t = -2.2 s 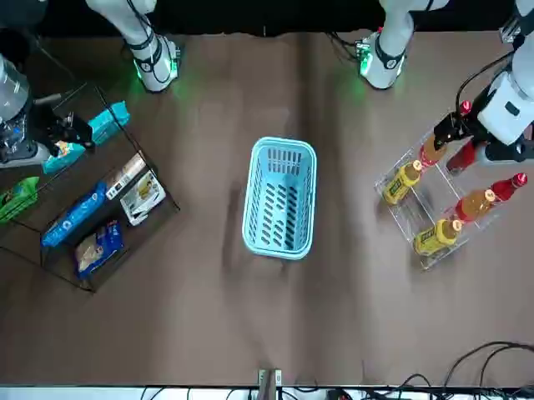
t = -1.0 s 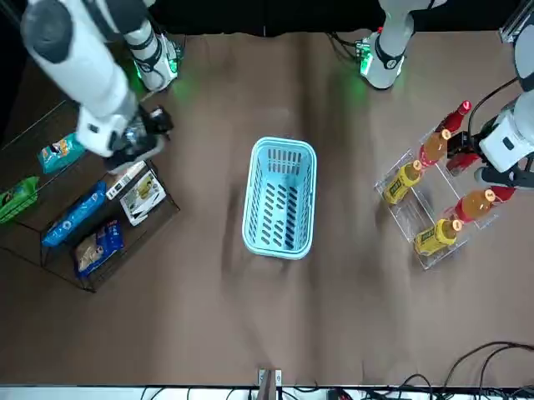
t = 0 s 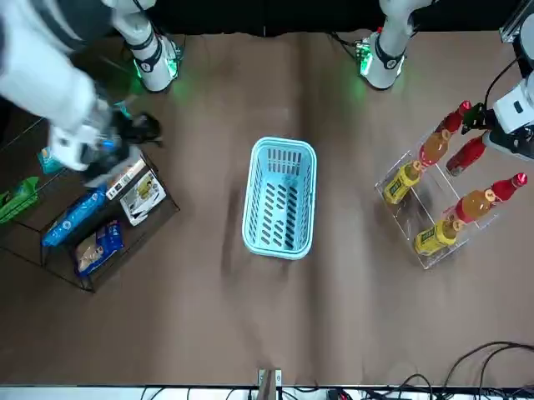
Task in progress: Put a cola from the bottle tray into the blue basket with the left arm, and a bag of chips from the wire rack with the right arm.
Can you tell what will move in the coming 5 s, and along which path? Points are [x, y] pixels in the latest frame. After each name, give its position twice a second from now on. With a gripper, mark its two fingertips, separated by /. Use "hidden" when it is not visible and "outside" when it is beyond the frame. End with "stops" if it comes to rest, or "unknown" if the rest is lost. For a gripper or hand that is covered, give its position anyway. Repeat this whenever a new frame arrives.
red cola bottle: [467, 153] [467, 153] [466, 152] [467, 152] [467, 152] [468, 152] [471, 151] [476, 137] [454, 117] [403, 124] [350, 142]
teal bag of chips: [63, 152] [63, 152] [63, 152] [63, 152] [62, 153] [60, 153] [58, 153] [49, 152] [44, 149] [59, 144] [80, 139]
left gripper: [162, 146]/[159, 130] [98, 138]/[92, 124] [75, 139]/[69, 127] [81, 140]/[72, 127] [83, 140]/[73, 129] [77, 141]/[71, 132] [73, 141]/[70, 135] [63, 136]/[59, 131] [54, 129]/[51, 123] [65, 125]/[63, 119] [85, 123]/[83, 117]
right gripper: [462, 121]/[465, 134] [470, 123]/[472, 135] [476, 128]/[483, 136] [478, 129]/[485, 136] [479, 129]/[486, 136] [479, 129]/[486, 136] [484, 128]/[490, 135] [489, 111]/[496, 117] [464, 89]/[472, 94] [408, 100]/[416, 105] [349, 122]/[357, 127]

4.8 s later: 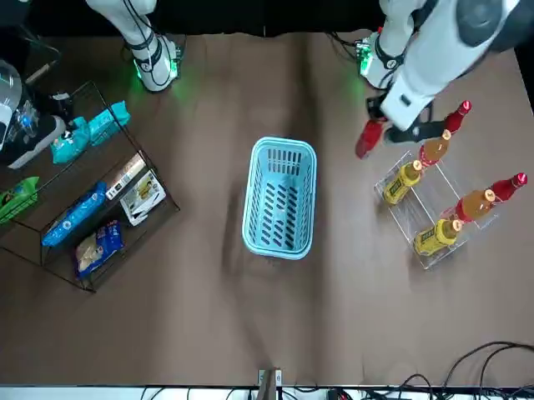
red cola bottle: [370, 138] [320, 148] [300, 160] [289, 172] [279, 183] hidden hidden [279, 181] stops
teal bag of chips: [70, 142] [94, 135] [118, 140] [142, 147] [168, 154] [201, 156] [216, 163] [231, 170] [261, 188] [278, 213] [287, 220]
left gripper: [75, 124]/[73, 118] [100, 121]/[98, 116] [125, 127]/[124, 121] [150, 135]/[149, 129] [177, 143]/[176, 136] [210, 149]/[210, 142] [226, 157]/[225, 151] [240, 164]/[239, 157] [270, 182]/[269, 175] [279, 196]/[279, 182] [273, 205]/[275, 186]
right gripper: [371, 117]/[380, 122] [315, 130]/[324, 134] [294, 146]/[303, 149] [282, 162]/[291, 165] [271, 177]/[281, 178] [270, 176]/[283, 178] [273, 178]/[290, 182] [312, 180]/[326, 185] [369, 155]/[377, 164] [397, 147]/[403, 157] [421, 139]/[426, 150]

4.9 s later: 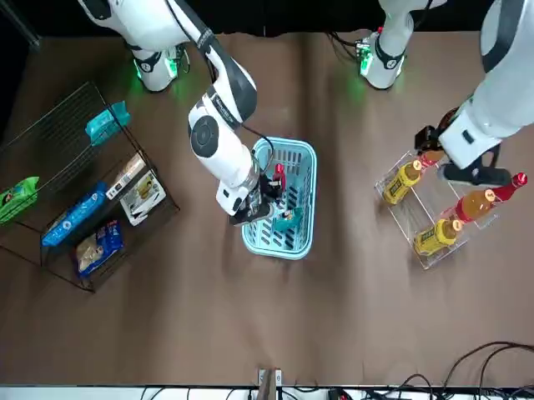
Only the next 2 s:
left gripper: [280, 203]/[281, 184] [251, 207]/[252, 189] [169, 164]/[165, 145] [144, 150]/[139, 132] [118, 135]/[113, 119]
right gripper: [416, 143]/[421, 155] [433, 127]/[436, 139] [433, 130]/[436, 143] stops

